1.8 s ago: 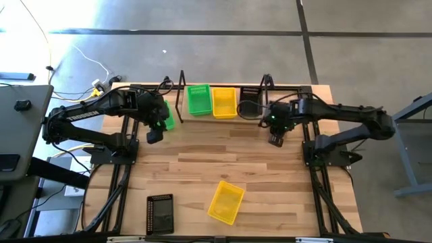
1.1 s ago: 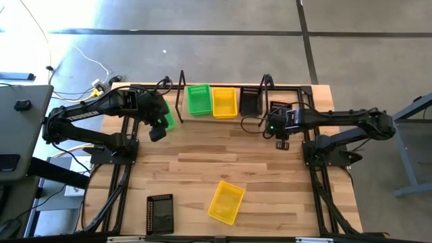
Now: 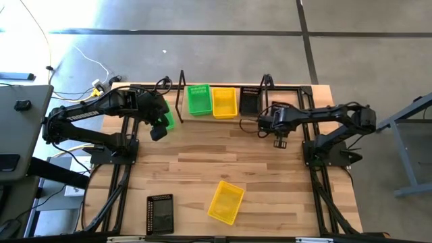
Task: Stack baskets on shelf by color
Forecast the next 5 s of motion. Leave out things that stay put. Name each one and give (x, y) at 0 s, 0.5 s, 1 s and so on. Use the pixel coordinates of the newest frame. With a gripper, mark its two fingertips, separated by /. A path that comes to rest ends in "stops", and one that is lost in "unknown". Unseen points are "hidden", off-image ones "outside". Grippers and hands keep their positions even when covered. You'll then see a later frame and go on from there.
black plastic basket: (281, 116) (285, 109) (287, 88) (269, 69) (259, 84) (252, 97) stops
robot's right gripper: (281, 130)/(281, 130) (285, 125)/(285, 125) (285, 102)/(286, 102) (265, 89)/(265, 89) (254, 106)/(254, 106) (253, 110)/(253, 110) (252, 110)/(252, 110) (253, 108)/(254, 105) (252, 109)/(253, 105) stops

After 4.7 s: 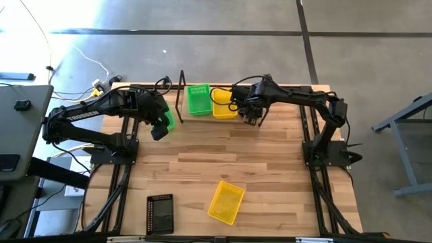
robot's left gripper: (164, 117)/(168, 125) (164, 117)/(168, 125) (164, 117)/(168, 125) (164, 117)/(168, 125) (164, 117)/(168, 125) (164, 117)/(167, 126) (162, 118)/(166, 126) (158, 120)/(162, 128) (160, 125)/(163, 134) stops
robot's right gripper: (251, 108)/(253, 104) (248, 111)/(249, 107) (247, 115)/(249, 111) (250, 117)/(251, 114) (248, 111)/(250, 108) (251, 115)/(253, 112) (248, 110)/(250, 107) (250, 98)/(252, 94) (250, 87)/(252, 84) stops

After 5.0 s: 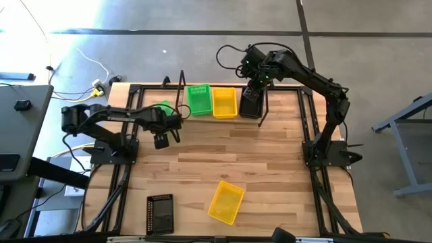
green plastic basket: (161, 116) (161, 116) (160, 114) (157, 97) (165, 87) (182, 89) (198, 90) (197, 95) (196, 96) stops
robot's left gripper: (159, 125)/(161, 134) (160, 129)/(160, 131) (160, 130)/(160, 130) (154, 115)/(154, 115) (165, 87)/(165, 87) (190, 93)/(190, 93) (195, 106)/(195, 106) (194, 108)/(194, 109) (189, 108)/(189, 108) stops

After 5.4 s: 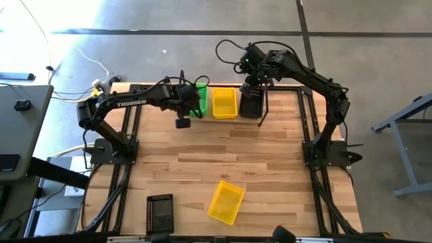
yellow plastic basket: (226, 202) (226, 202) (226, 202) (226, 202) (226, 202) (226, 202) (226, 202) (226, 202) (226, 202) (226, 200) (224, 183)
robot's left gripper: (187, 108)/(188, 110) (187, 104)/(188, 112) (183, 107)/(184, 114) (173, 125)/(174, 133) (171, 138)/(171, 146) stops
robot's right gripper: (249, 81)/(251, 78) (248, 82)/(251, 79) (238, 106)/(240, 103) (233, 141)/(235, 137) (229, 166)/(232, 162) (222, 197)/(226, 189) (217, 219)/(219, 211) (219, 223)/(221, 214) (222, 224)/(225, 217) (226, 219)/(226, 218) (224, 199)/(224, 199)

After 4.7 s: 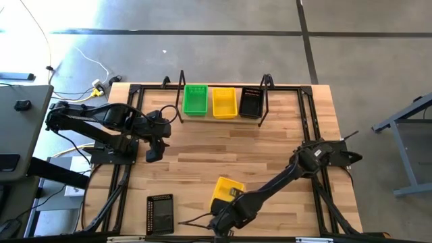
yellow plastic basket: (226, 198) (223, 169) (227, 140) (230, 113) (227, 98) (225, 97) (224, 99) stops
robot's left gripper: (169, 138)/(169, 146) (169, 138)/(169, 146) (169, 138)/(169, 146) (169, 133)/(170, 141) (169, 123)/(171, 131) (168, 118)/(171, 125) (168, 117)/(171, 124) (168, 117)/(171, 124) (167, 120)/(170, 127) (164, 126)/(167, 132) (160, 145)/(164, 150)
robot's right gripper: (225, 214)/(225, 214) (224, 185)/(224, 185) (228, 157)/(228, 157) (235, 129)/(235, 129) (232, 109)/(232, 109) (228, 112)/(228, 112) (228, 112)/(228, 112) (228, 112)/(228, 111) (228, 112)/(229, 107) (229, 110)/(230, 105) (225, 120)/(226, 115)

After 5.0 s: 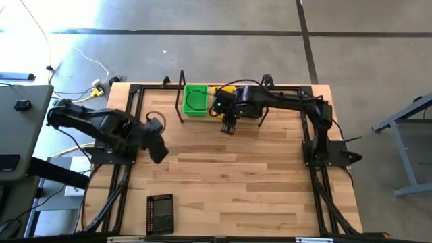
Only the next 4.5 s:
black plastic basket: (160, 214) (160, 214) (160, 214) (160, 214) (160, 214) (162, 214) (169, 210) (180, 201) (195, 182) (206, 169)
robot's left gripper: (160, 145)/(164, 150) (149, 170)/(154, 175) (143, 186)/(148, 191) (141, 202)/(147, 206) (144, 206)/(151, 209) (149, 208)/(155, 211) (158, 207)/(158, 207) (171, 194)/(171, 194) (184, 176)/(184, 176) (199, 162)/(199, 162)
robot's right gripper: (225, 120)/(226, 115) (222, 146)/(223, 141) (224, 163)/(225, 157) (230, 162)/(230, 156) (232, 162)/(232, 156) (234, 163)/(234, 157) (235, 171)/(234, 165) (229, 187)/(226, 181) (218, 199)/(215, 193) (216, 196)/(214, 190)

